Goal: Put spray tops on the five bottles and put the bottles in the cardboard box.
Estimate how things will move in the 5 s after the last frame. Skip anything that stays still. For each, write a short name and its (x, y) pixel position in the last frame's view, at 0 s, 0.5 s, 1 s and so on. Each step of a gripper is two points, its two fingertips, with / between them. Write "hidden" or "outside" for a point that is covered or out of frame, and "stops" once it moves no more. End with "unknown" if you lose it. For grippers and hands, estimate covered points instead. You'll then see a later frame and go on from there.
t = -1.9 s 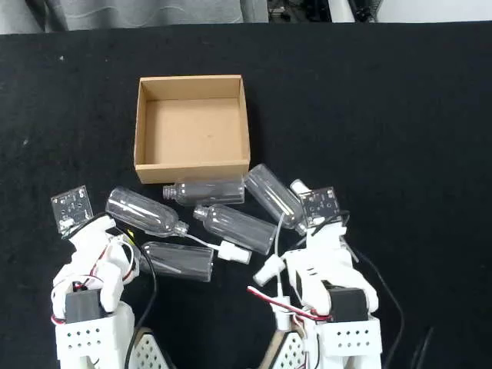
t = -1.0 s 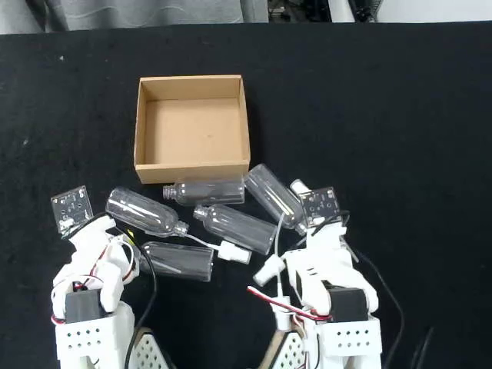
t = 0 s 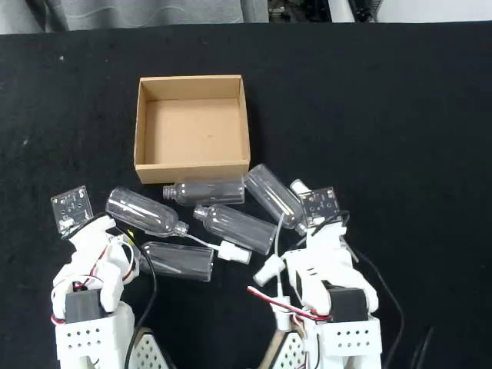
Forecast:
right gripper: (326, 244)/(336, 242) (326, 244)/(336, 242) (326, 244)/(336, 242) (326, 244)/(336, 242) (326, 244)/(336, 242) (323, 233)/(334, 228) (318, 219)/(331, 210) (312, 196)/(336, 181) (316, 181)/(355, 161) (291, 188)/(329, 155) (278, 198)/(315, 170)

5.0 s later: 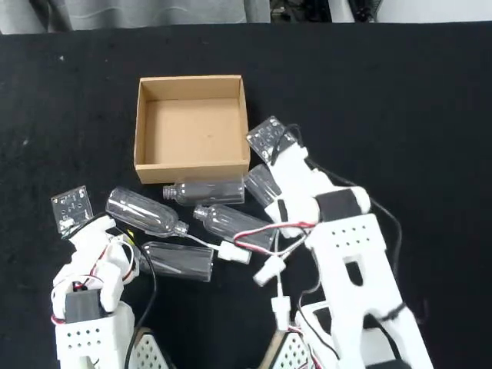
clear plastic bottle: (276, 197) (276, 197) (275, 199) (272, 203) (268, 208) (268, 210) (271, 205) (303, 200) (343, 197) (371, 195) (378, 195)
clear plastic bottle: (237, 228) (237, 228) (236, 228) (235, 233) (233, 236) stops
white spray top with tube: (218, 247) (218, 247) (218, 247) (214, 252) (213, 257) stops
right gripper: (278, 198)/(315, 170) (264, 206)/(301, 180) (259, 212)/(296, 189) (256, 218)/(292, 198) (255, 220)/(286, 203) (255, 221)/(283, 205) (257, 213)/(286, 199) (288, 201)/(320, 197) (329, 190)/(359, 201) (361, 182)/(384, 205) (372, 180)/(387, 209)

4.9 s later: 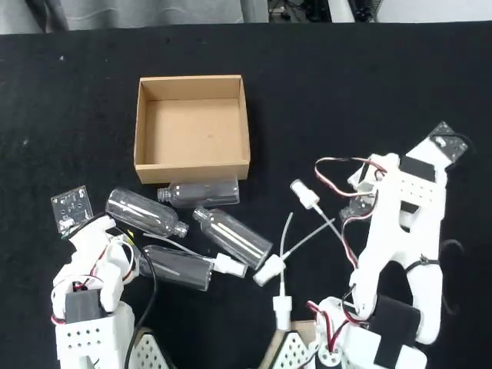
clear plastic bottle: (378, 194) (378, 200) (377, 204) (375, 204) (375, 202) (373, 199) stops
right gripper: (371, 179)/(388, 207) (376, 184)/(385, 215) (379, 188)/(382, 220) (378, 187)/(381, 221) (377, 185)/(384, 227) (377, 177)/(389, 222) (374, 168)/(403, 209) (369, 175)/(413, 192) (371, 189)/(412, 177) (374, 203)/(409, 164) (381, 211)/(397, 165)

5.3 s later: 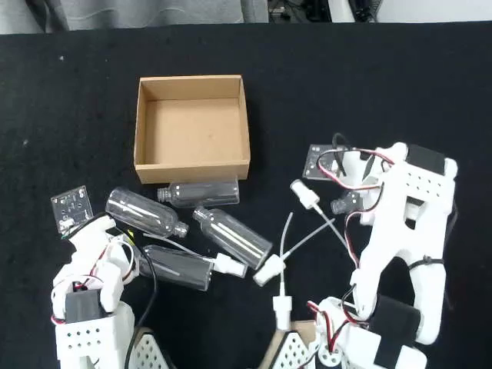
clear plastic bottle: (371, 196) (372, 196) (374, 196) hidden hidden hidden hidden hidden hidden hidden (390, 240)
right gripper: (385, 217)/(390, 166) (379, 222)/(380, 172) (374, 222)/(377, 178) (376, 225)/(377, 189) (372, 229)/(388, 201) (371, 231)/(395, 209) (377, 235)/(405, 218) (378, 238)/(406, 220) (380, 240)/(406, 219) (383, 244)/(407, 221) (377, 250)/(401, 227)

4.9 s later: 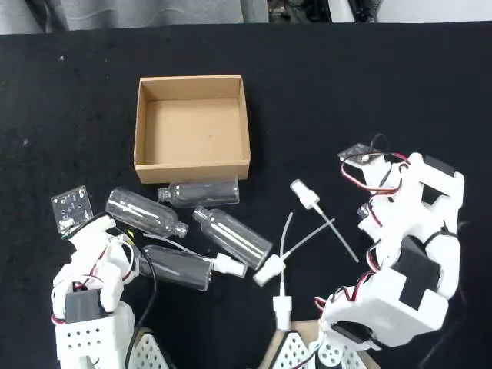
clear plastic bottle: (391, 239) (387, 242) (385, 242) (385, 241) (382, 229) (357, 209) (336, 196) (326, 191) (317, 193) (310, 195) (311, 195)
left gripper: (115, 248)/(123, 243) (115, 248)/(123, 243) (115, 248)/(123, 243) (115, 248)/(123, 243) (115, 248)/(123, 243) (115, 248)/(123, 243) (115, 248)/(123, 243) (114, 246)/(123, 241) (112, 244)/(124, 235) (108, 241)/(125, 229) (99, 242)/(125, 226)
right gripper: (378, 250)/(401, 227) (374, 251)/(398, 228) (372, 251)/(396, 228) (371, 249)/(396, 228) (367, 234)/(394, 215) (341, 211)/(373, 198) (320, 197)/(354, 188) (309, 192)/(345, 185) (299, 197)/(336, 189) (291, 200)/(329, 193) (291, 200)/(330, 193)

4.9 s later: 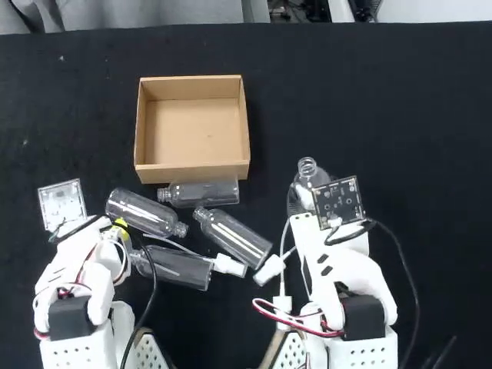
clear plastic bottle: (311, 195) (311, 195) (309, 196) (309, 196) (309, 196) (308, 197) (299, 199) stops
clear plastic bottle: (145, 214) (145, 214) (145, 214) (145, 214) (137, 206) (135, 202) stops
clear plastic bottle: (171, 267) (171, 267) (171, 267) (171, 267) (171, 267) (171, 267) (171, 267) (171, 267) (171, 268) (168, 278) (173, 270)
white spray top with tube: (120, 249) (120, 249) (120, 249) (120, 249) (120, 249) (120, 249) (120, 249) (118, 250) (115, 254) (106, 251) (88, 227)
left gripper: (100, 241)/(123, 225) (96, 248)/(135, 229) (92, 249)/(138, 222) (86, 252)/(131, 212) (87, 260)/(122, 210) (86, 262)/(116, 212) (85, 260)/(111, 212) (84, 254)/(98, 225) (82, 251)/(91, 234) (75, 245)/(81, 230) (58, 223)/(65, 207)
right gripper: (291, 200)/(330, 193) (291, 200)/(330, 193) (290, 201)/(329, 194) (290, 201)/(328, 194) (290, 201)/(328, 194) (289, 201)/(328, 194) (280, 205)/(318, 196) stops

